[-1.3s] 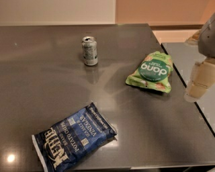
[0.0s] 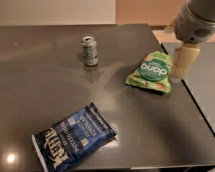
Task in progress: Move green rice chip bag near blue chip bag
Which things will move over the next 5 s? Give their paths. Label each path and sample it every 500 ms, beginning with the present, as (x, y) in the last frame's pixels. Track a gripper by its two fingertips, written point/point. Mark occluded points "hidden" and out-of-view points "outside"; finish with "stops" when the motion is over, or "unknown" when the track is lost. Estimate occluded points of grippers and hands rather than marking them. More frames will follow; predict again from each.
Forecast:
robot gripper: (164, 31)/(175, 81) (158, 34)/(174, 79) (152, 37)/(173, 78) (148, 41)/(173, 80) (144, 45)/(173, 82) (141, 49)/(174, 83) (140, 51)/(175, 82) (138, 51)/(174, 81) (138, 53)/(173, 81) (142, 59)/(168, 79) (146, 60)/(165, 77)

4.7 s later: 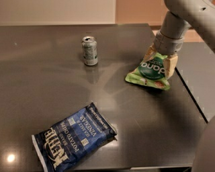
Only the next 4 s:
green rice chip bag: (151, 71) (151, 68) (149, 66) (146, 67) (140, 71) (133, 85) (127, 95) (119, 93) (113, 96)
robot gripper: (144, 61)/(167, 78) (146, 60)/(164, 76) (146, 59)/(160, 73) (143, 56)/(155, 74) (136, 58)/(149, 78) (129, 69)/(142, 91) (123, 79)/(135, 101) (116, 77)/(127, 99) (111, 80)/(122, 98)

